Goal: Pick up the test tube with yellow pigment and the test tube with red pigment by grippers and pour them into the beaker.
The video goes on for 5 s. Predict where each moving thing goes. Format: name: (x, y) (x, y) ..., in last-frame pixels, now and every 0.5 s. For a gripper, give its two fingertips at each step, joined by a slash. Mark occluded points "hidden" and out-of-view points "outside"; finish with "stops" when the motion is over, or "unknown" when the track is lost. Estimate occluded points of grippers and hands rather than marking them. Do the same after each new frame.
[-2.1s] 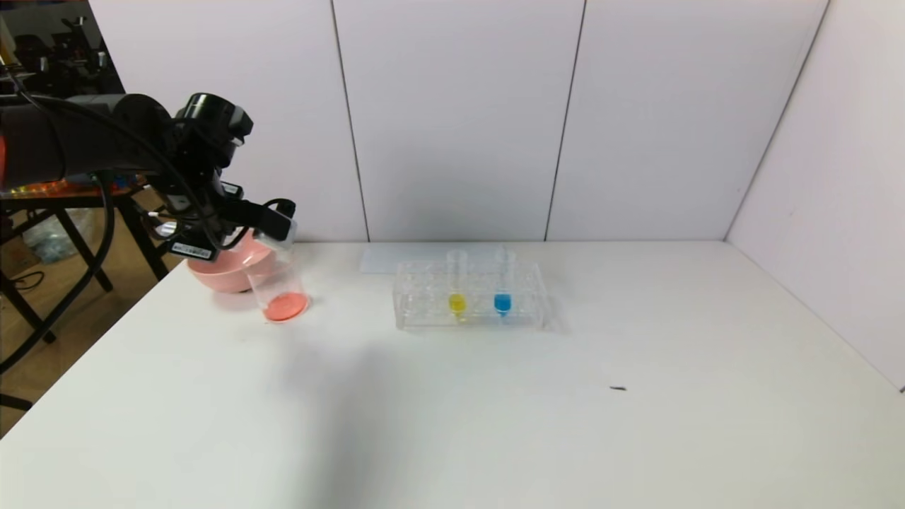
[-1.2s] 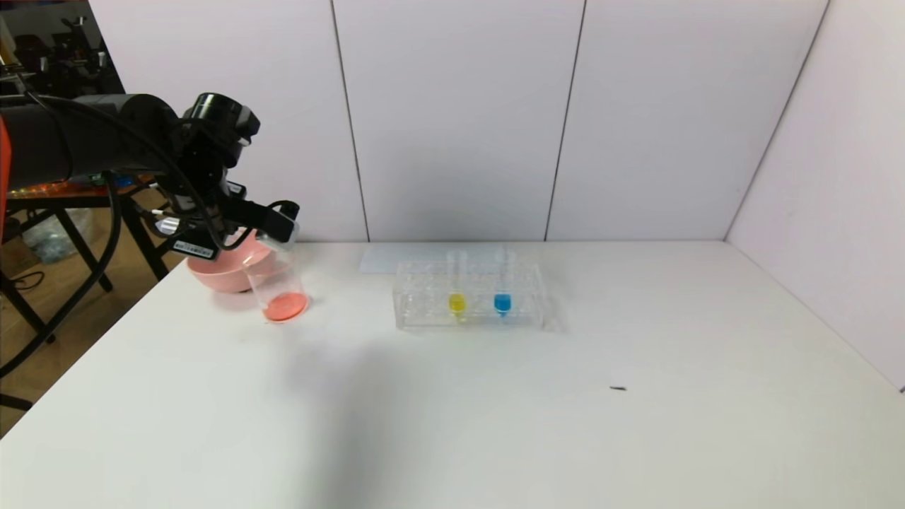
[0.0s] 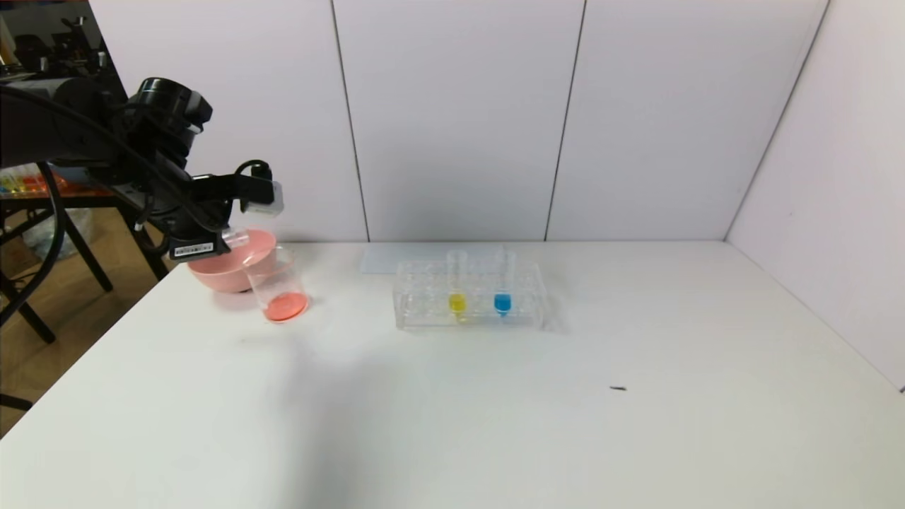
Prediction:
test tube with red pigment: (218, 243) (231, 251) (226, 245) (223, 227) (221, 214) (211, 206) (205, 201) (203, 191) (200, 194) (201, 204) (209, 215)
robot's left gripper: (224, 234)/(225, 247) (240, 235)/(244, 247) (237, 229)/(242, 240) (233, 207)/(242, 217) (225, 195)/(237, 201) (211, 185)/(225, 190) (202, 183)/(217, 186) (191, 170)/(206, 172) (188, 173)/(203, 174) (185, 182)/(200, 182) (201, 199)/(214, 199)

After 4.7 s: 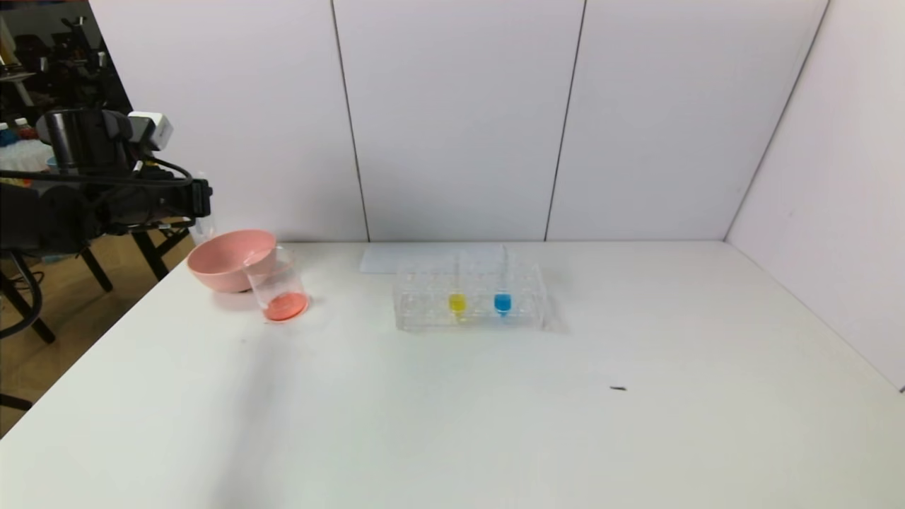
test tube with red pigment: (204, 209) (214, 221) (223, 231) (226, 239) (226, 243) (229, 245) (233, 248) (237, 251) stops
robot's left gripper: (191, 191)/(205, 192) (205, 205)/(219, 205) (216, 217)/(228, 217) (216, 223)/(228, 223) (213, 231)/(225, 230) (212, 233)/(224, 232) (197, 232)/(236, 230) (190, 230)/(241, 228) (183, 222)/(235, 220) (184, 216)/(238, 215) (177, 206)/(235, 206)

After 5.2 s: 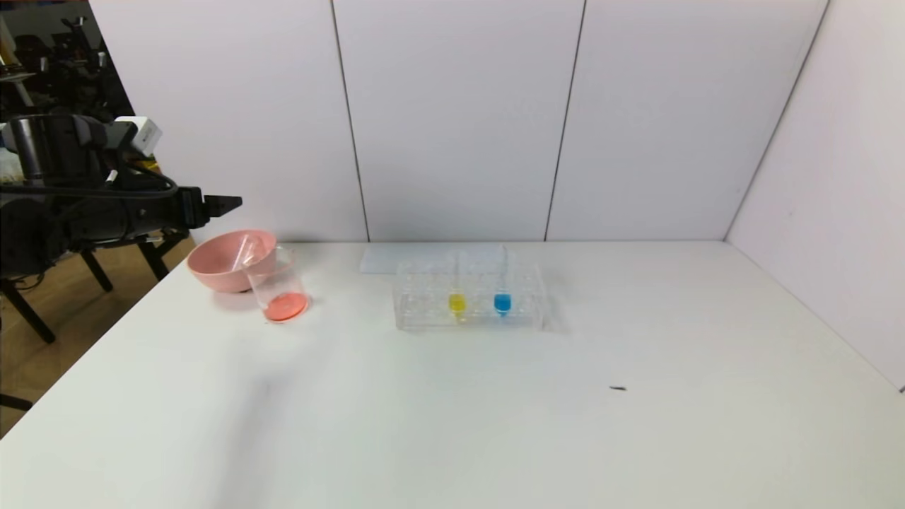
robot's left gripper: (175, 201)/(235, 201) (163, 194)/(229, 197) (177, 197)/(244, 206) (184, 211)/(252, 226) (196, 222)/(263, 240) (232, 232)/(294, 254) (274, 240)/(333, 266) (311, 244)/(367, 271) (345, 252)/(399, 277) (367, 261)/(425, 284) (386, 271)/(447, 293)

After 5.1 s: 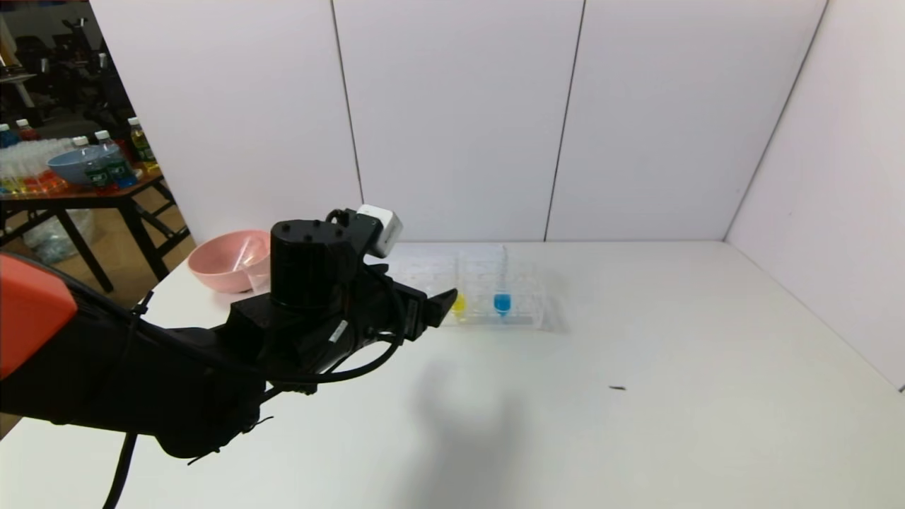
robot's left gripper: (387, 272)/(449, 293) (403, 270)/(464, 289) (414, 267)/(474, 283) (421, 260)/(479, 273) (426, 265)/(482, 278) (427, 264)/(482, 276) (428, 262)/(483, 273) (432, 265)/(483, 275) (452, 271)/(466, 274) (454, 272)/(467, 275) (451, 263)/(464, 266)

